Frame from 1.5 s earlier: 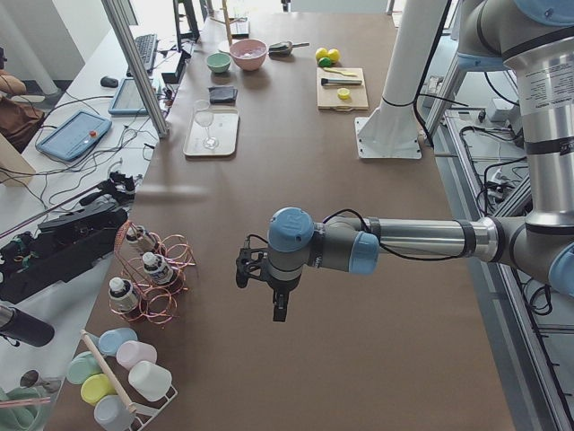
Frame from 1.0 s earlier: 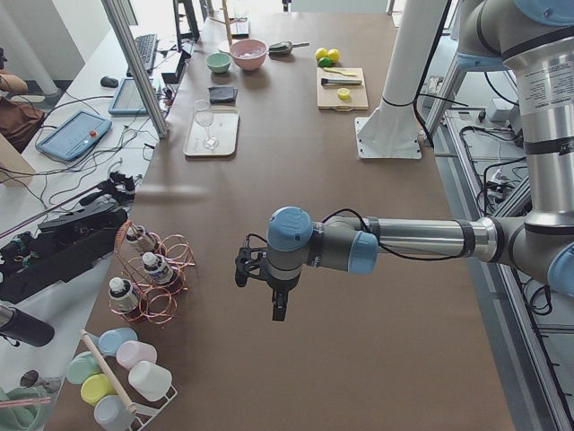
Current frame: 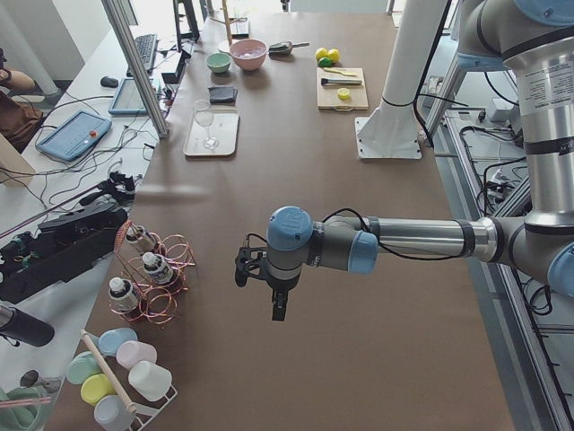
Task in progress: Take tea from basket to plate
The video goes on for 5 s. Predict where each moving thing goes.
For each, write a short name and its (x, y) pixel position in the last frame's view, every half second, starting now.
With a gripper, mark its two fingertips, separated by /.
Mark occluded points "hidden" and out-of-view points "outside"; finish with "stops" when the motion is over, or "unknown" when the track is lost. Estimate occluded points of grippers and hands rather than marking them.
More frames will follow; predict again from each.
robot's left gripper: (277, 315)/(280, 282) (272, 310)/(276, 278) (238, 286)/(237, 255) (228, 281)/(226, 251) (213, 278)/(207, 249) (194, 255)/(173, 233) (162, 250)/(130, 233) (131, 256)/(95, 242) (128, 249)/(92, 238) (131, 242)/(95, 232) (134, 239)/(102, 230)
robot's right gripper: (285, 10)/(289, 3) (286, 11)/(290, 4) (286, 11)/(290, 3) (283, 11)/(286, 4) (278, 19)/(278, 12) (275, 26)/(272, 21) (276, 29)/(272, 25) stops

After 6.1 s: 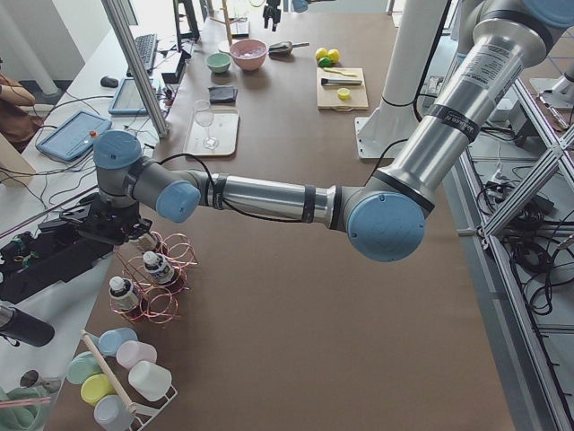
copper wire basket: (155, 276) (195, 232) (235, 189) (260, 142) (272, 118) (274, 121) stops
tea bottle with white cap: (144, 240) (181, 203) (218, 165) (244, 121) (258, 99) (260, 103) (261, 104) (261, 104) (263, 104) stops
tea bottle with white cap: (162, 271) (203, 227) (243, 183) (269, 138) (282, 116) (283, 119) stops
tea bottle with white cap: (126, 298) (172, 253) (218, 208) (245, 159) (259, 134) (262, 136) stops
robot's left gripper: (128, 239)/(119, 237) (146, 203)/(137, 201) (211, 141)/(203, 139) (255, 82)/(248, 81) (272, 75)/(266, 74) (276, 77)/(270, 76) (278, 83)/(272, 82) (281, 87)/(275, 86) stops
robot's right gripper: (274, 33)/(267, 29) (275, 39)/(263, 37) (271, 38)/(257, 36) (271, 40)/(256, 39) (277, 44)/(260, 43) (282, 48)/(264, 46) (291, 59)/(273, 57) (294, 62)/(275, 62) (297, 71)/(278, 71) (295, 72)/(276, 73) (292, 74)/(272, 74)

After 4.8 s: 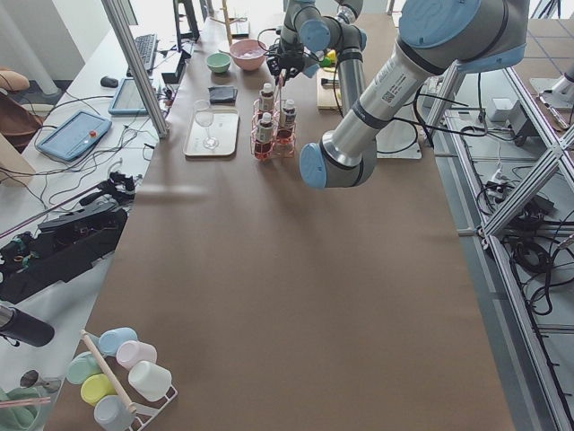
tea bottle with white cap: (266, 104) (266, 104) (266, 105) (266, 105) (267, 105) (267, 105) (266, 104) (261, 100) (256, 88) (250, 72) (241, 59)
robot's right gripper: (294, 72)/(275, 73) (289, 77)/(269, 77) (283, 82)/(263, 77) (284, 88)/(263, 83) (284, 95)/(264, 89) (280, 97)/(264, 92) (270, 94)/(263, 92) (264, 87)/(256, 84) (260, 80)/(253, 77) (256, 64)/(247, 62) (239, 31)/(231, 29)

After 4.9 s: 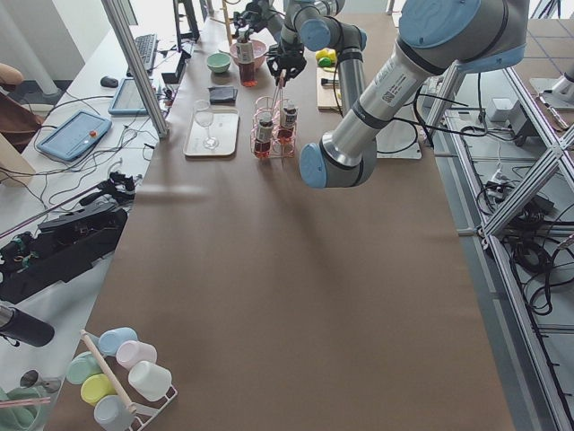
copper wire basket: (274, 125) (276, 122) (277, 122) (267, 135) (257, 149) (231, 183) (195, 229) (159, 275) (158, 278) (163, 271) (163, 269)
tea bottle with white cap: (246, 59) (222, 58) (202, 59) (208, 77) (215, 94) (217, 101) stops
tea bottle with white cap: (288, 121) (289, 119) (290, 118) (280, 131) (270, 144) (245, 178) (212, 223) (179, 269) (176, 273) (179, 266) (179, 266)
tea bottle with white cap: (264, 135) (268, 136) (271, 139) (258, 153) (246, 167) (216, 203) (176, 250) (136, 298) (133, 303) (138, 297) (140, 295)
robot's left gripper: (283, 87)/(277, 86) (281, 86)/(275, 86) (274, 82)/(268, 81) (265, 85)/(259, 85) (253, 106)/(246, 105) (222, 135)/(214, 134) (182, 189)/(173, 188) (148, 235)/(139, 233) (137, 247)/(127, 246) (137, 239)/(127, 237) (140, 239)/(131, 237)
robot's right gripper: (245, 38)/(237, 37) (216, 24)/(210, 22) (194, 40)/(189, 36) (203, 69)/(199, 65) (210, 82)/(206, 78) (212, 84)/(208, 80) (212, 84)/(209, 80) (213, 85)/(210, 81) (214, 86)/(211, 81) (217, 87)/(210, 79) (220, 87)/(210, 76)

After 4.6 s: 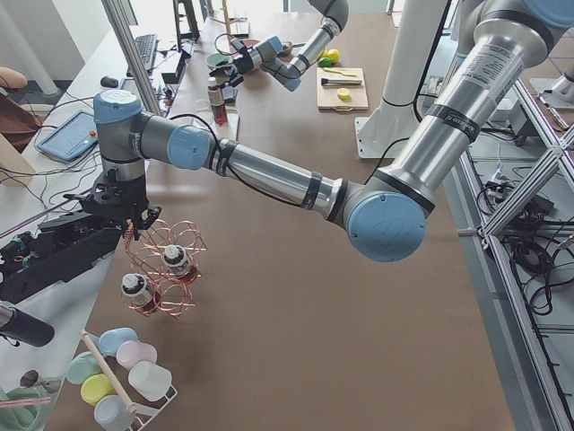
copper wire basket: (164, 268) (163, 269) (162, 271) (163, 275) (164, 278) stops
tea bottle with white cap: (180, 263) (179, 266) (177, 270) (175, 273) (173, 276) stops
robot's left gripper: (137, 239)/(128, 237) (140, 239)/(131, 237) (137, 245)/(128, 243) (142, 245)/(120, 240) (148, 243)/(112, 234) (184, 248)/(148, 239) (244, 264)/(213, 248) (268, 283)/(248, 257) (277, 295)/(263, 266) (284, 309)/(272, 280) (277, 292)/(270, 262)
robot's right gripper: (219, 87)/(211, 77) (220, 85)/(210, 75) (219, 75)/(207, 65) (230, 74)/(220, 67) (245, 73)/(237, 66) (272, 59)/(266, 53) (287, 43)/(285, 36) (295, 25)/(295, 18) (298, 16)/(299, 8) (298, 14)/(299, 5) (298, 10)/(300, 2)

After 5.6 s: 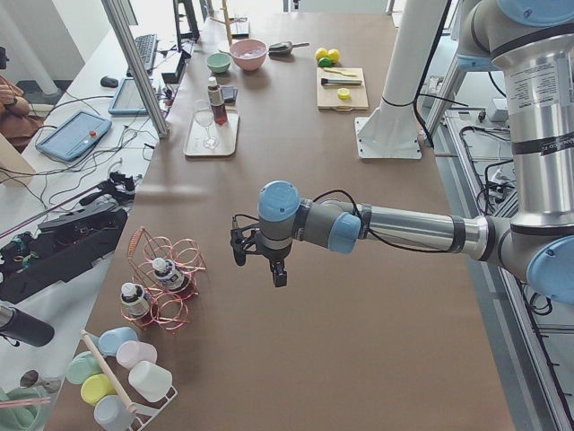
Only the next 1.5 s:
robot's left gripper: (277, 282)/(271, 253) (276, 284)/(271, 254) (281, 303)/(276, 272) (286, 306)/(279, 275)

